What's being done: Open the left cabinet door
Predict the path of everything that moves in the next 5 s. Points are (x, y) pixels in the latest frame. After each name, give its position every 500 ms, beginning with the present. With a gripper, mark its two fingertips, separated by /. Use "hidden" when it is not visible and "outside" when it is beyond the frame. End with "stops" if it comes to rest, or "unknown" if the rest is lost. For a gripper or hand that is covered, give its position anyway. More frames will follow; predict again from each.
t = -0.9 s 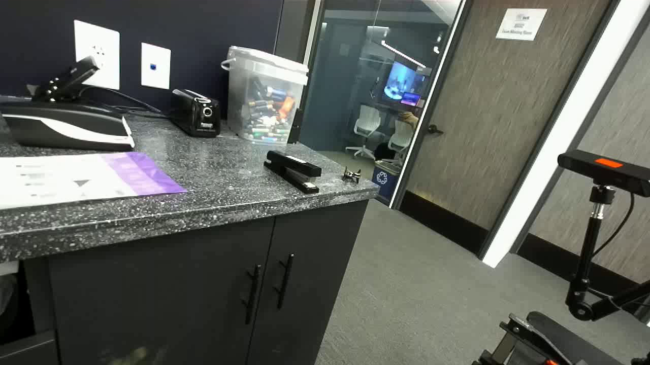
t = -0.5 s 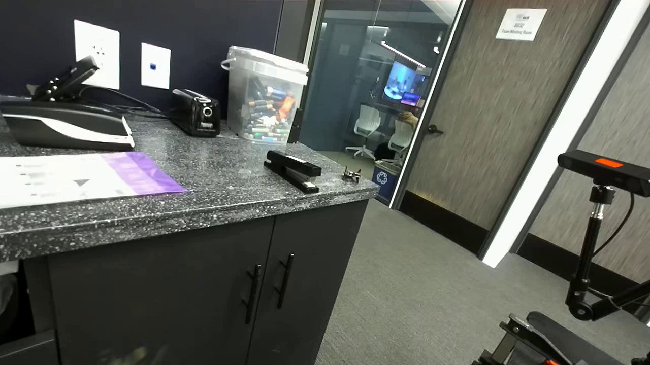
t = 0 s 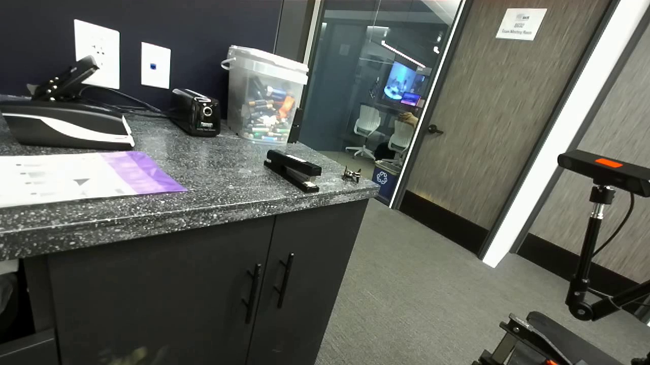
dark cabinet door: (157, 298) (157, 298) (157, 298) (157, 298) (157, 298) (157, 298) (157, 298) (159, 299) (163, 301) (168, 304) (168, 307)
gripper: outside (587, 4)/outside (465, 158)/(439, 163) (385, 251)/(356, 276) (337, 277)/(307, 308) (297, 263)/(264, 288) (273, 274)/(239, 299) (265, 273)/(249, 288) (261, 277)/(253, 285) (267, 294)/(259, 302) outside

